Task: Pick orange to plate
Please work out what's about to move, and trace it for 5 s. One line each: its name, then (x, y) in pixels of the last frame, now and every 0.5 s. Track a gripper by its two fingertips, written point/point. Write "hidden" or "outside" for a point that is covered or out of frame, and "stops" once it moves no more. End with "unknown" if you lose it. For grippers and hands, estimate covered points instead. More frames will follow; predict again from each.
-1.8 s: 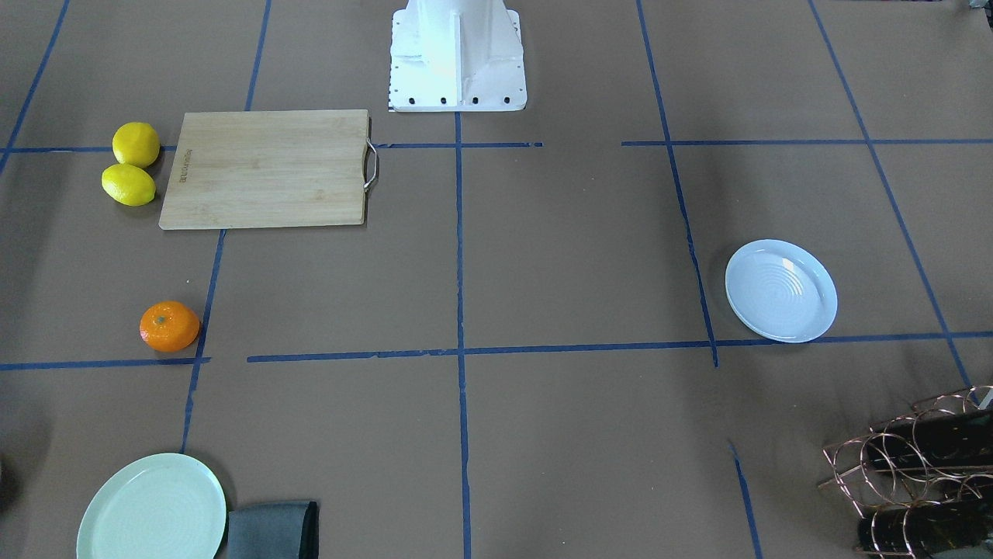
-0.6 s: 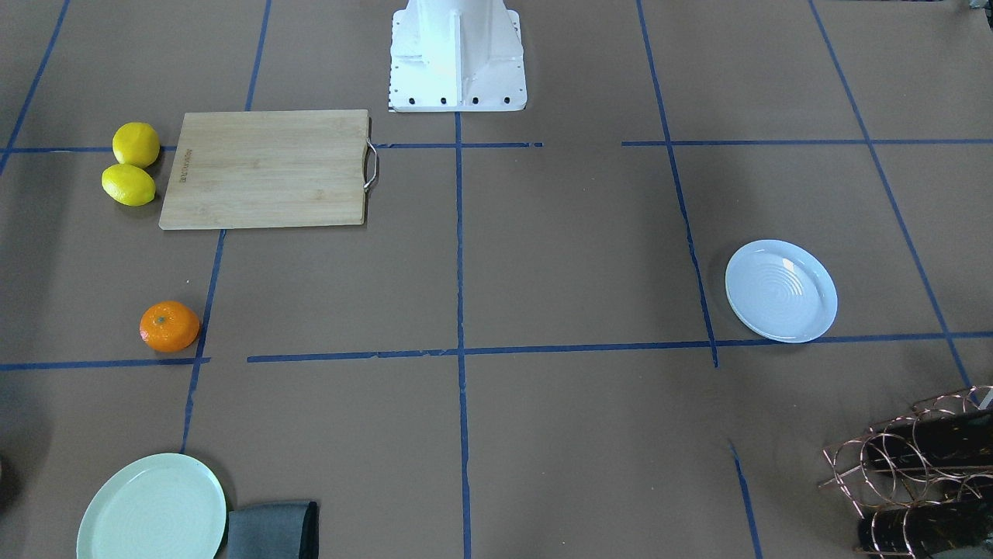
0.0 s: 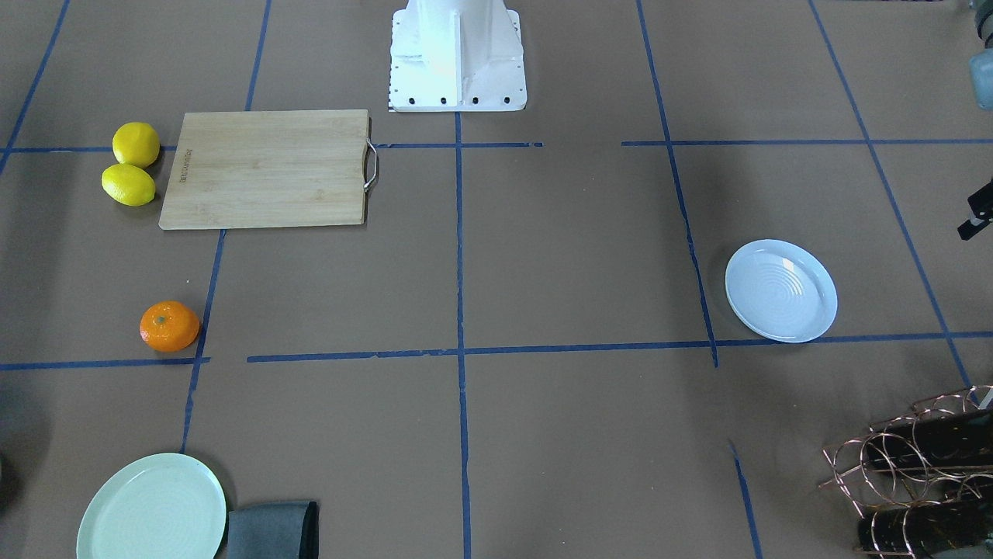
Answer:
white plate: (780, 290) (780, 290) (780, 290) (780, 290) (780, 290) (780, 290) (776, 291) (769, 292) (767, 292) (766, 291) (758, 285)
robot's left gripper: outside/(963, 237) (928, 260)/(877, 256) (872, 275)/(828, 277) (854, 286)/(815, 289) (846, 288)/(809, 290) (839, 287)/(804, 289) (835, 288)/(804, 289) (825, 290)/(811, 290) (821, 291)/(816, 291) (825, 290)/(807, 291) (817, 292)/(801, 292)

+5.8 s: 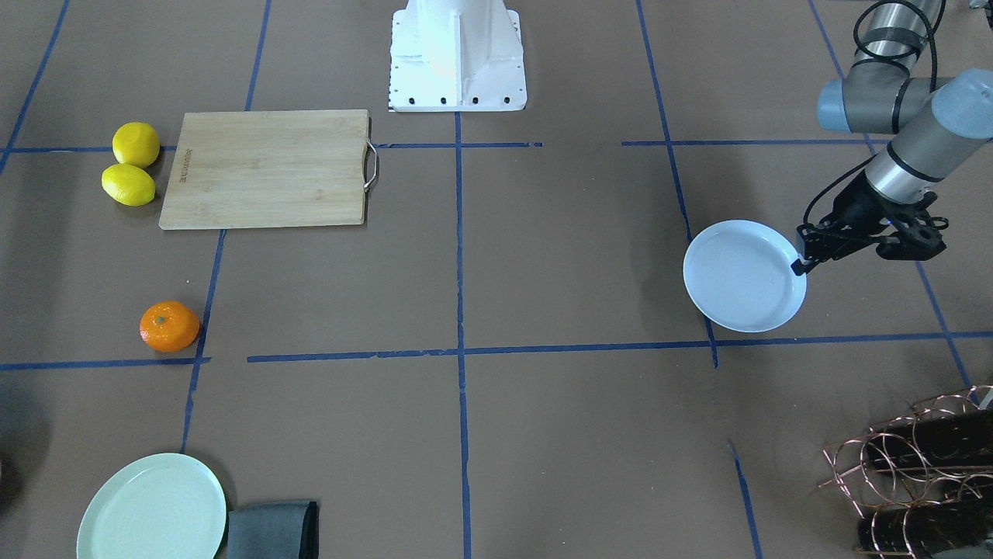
white plate: (745, 275) (649, 281) (553, 288) (457, 294) (456, 299) (463, 302) stops
robot's left gripper: (795, 273)/(794, 273) (703, 276)/(702, 276) (526, 260)/(525, 260) (497, 271)/(496, 271) (509, 275)/(508, 276) (538, 255)/(504, 263) (580, 248)/(527, 255) (600, 257)/(546, 264) stops
robot's right gripper: outside outside outside outside outside (25, 226)/outside (125, 271)/(62, 275) (176, 300)/(114, 305) (196, 314)/(135, 318) (207, 319)/(147, 324) (206, 321)/(146, 326)

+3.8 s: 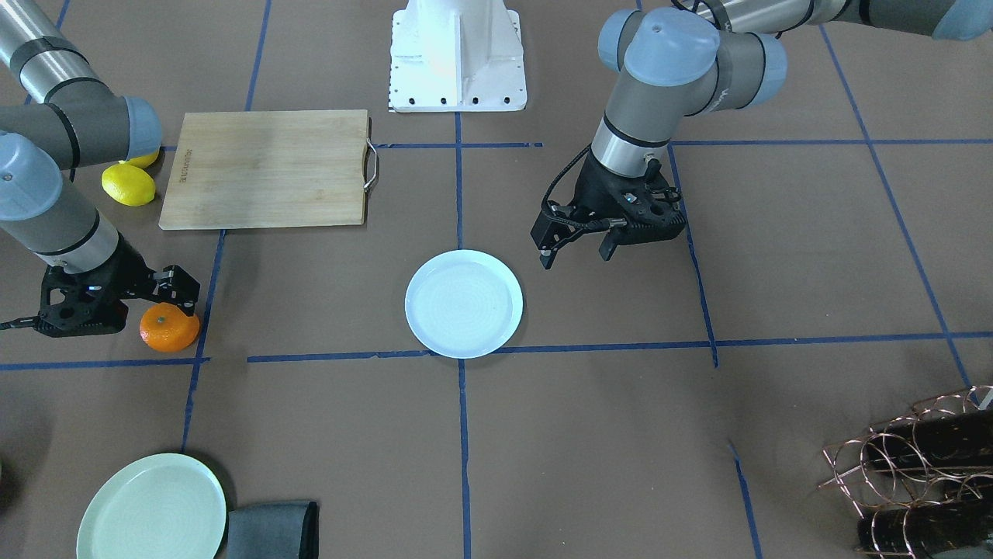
orange: (169, 326) (170, 327) (172, 327) (197, 330) (230, 333) (356, 314) (436, 307) (462, 309) (467, 301) stops
robot's left gripper: (601, 258)/(546, 264) (602, 258)/(547, 264) (603, 258)/(548, 265) (604, 258)/(550, 265) (644, 270)/(586, 275) (762, 288)/(694, 282) (820, 294)/(749, 287) (825, 295)/(755, 287) (829, 292)/(759, 283) (954, 307)/(876, 298) outside
robot's right gripper: (190, 312)/(129, 316) (203, 317)/(143, 321) (206, 321)/(147, 325) (198, 325)/(148, 329) (234, 332)/(184, 335) (390, 306)/(344, 304) (481, 304)/(437, 301) (487, 302)/(432, 296) (406, 279)/(343, 273) (203, 248)/(123, 251) outside

